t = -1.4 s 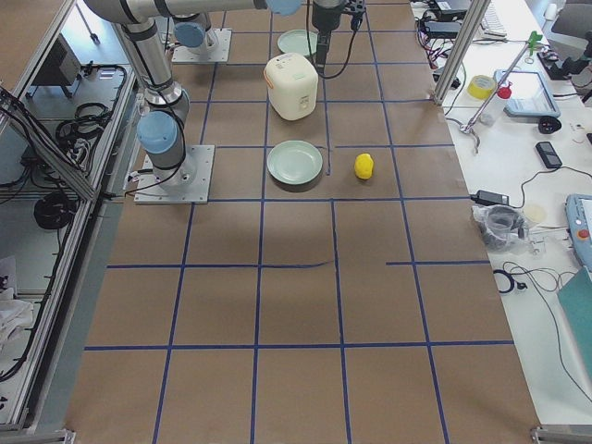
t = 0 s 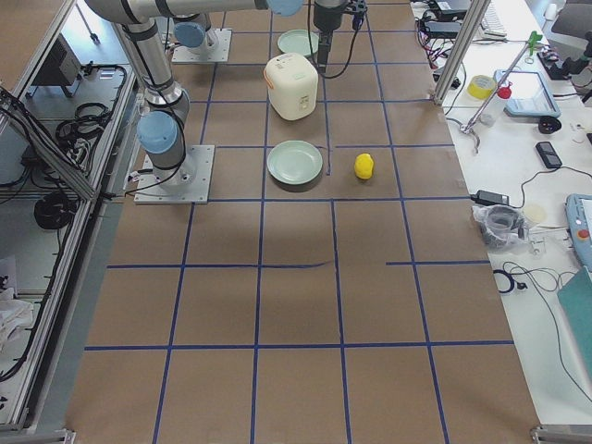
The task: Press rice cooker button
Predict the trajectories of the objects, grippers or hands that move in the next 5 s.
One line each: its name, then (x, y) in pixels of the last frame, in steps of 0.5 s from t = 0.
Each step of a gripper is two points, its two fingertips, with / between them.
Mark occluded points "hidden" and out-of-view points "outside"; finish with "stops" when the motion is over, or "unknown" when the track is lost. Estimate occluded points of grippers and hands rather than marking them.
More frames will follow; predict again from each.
robot gripper: (321, 71)/(323, 72) (321, 72)/(323, 73) (318, 73)/(320, 74) (314, 68)/(315, 69) (309, 64)/(310, 65) (306, 68)/(307, 68) (303, 71)/(305, 72) (302, 73)/(303, 74) stops

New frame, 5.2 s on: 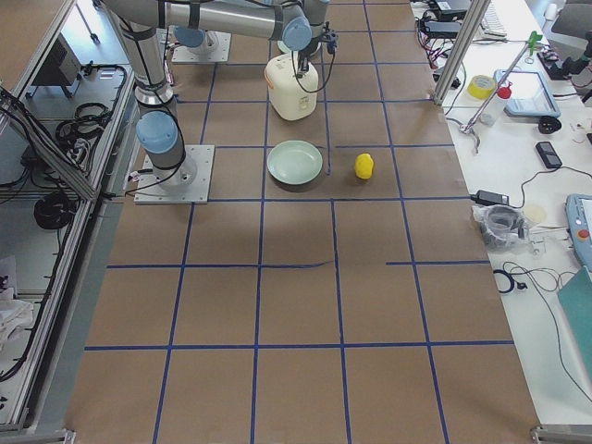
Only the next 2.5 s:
cream rice cooker lid: (290, 69) (290, 68) (286, 53) (281, 38) stops
robot gripper: (299, 78)/(301, 79) (305, 71)/(307, 72) (317, 67)/(319, 68) (329, 63)/(331, 64) (327, 67)/(329, 68) (324, 71)/(326, 72)

